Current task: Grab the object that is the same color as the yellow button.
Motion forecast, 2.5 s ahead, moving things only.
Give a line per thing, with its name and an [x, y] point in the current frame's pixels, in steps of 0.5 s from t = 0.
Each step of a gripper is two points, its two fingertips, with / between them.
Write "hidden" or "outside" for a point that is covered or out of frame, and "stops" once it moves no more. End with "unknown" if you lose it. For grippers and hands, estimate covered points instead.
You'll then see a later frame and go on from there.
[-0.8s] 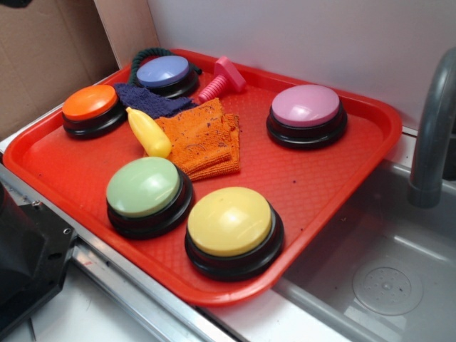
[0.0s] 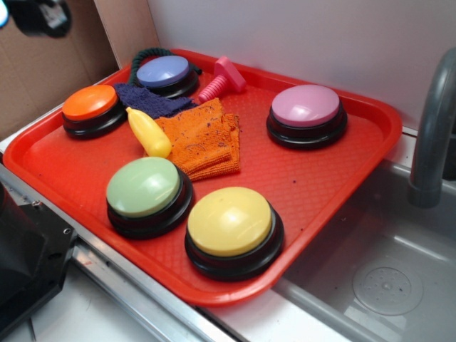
yellow toy banana: [149, 133] [149, 133] [149, 133] [149, 133] [150, 135] [135, 131]
robot's right gripper: [9, 27]/[57, 34] [60, 85]/[124, 77] [102, 126]/[159, 112] [125, 147]/[177, 131] [132, 155]/[177, 141] [128, 138]/[163, 132]

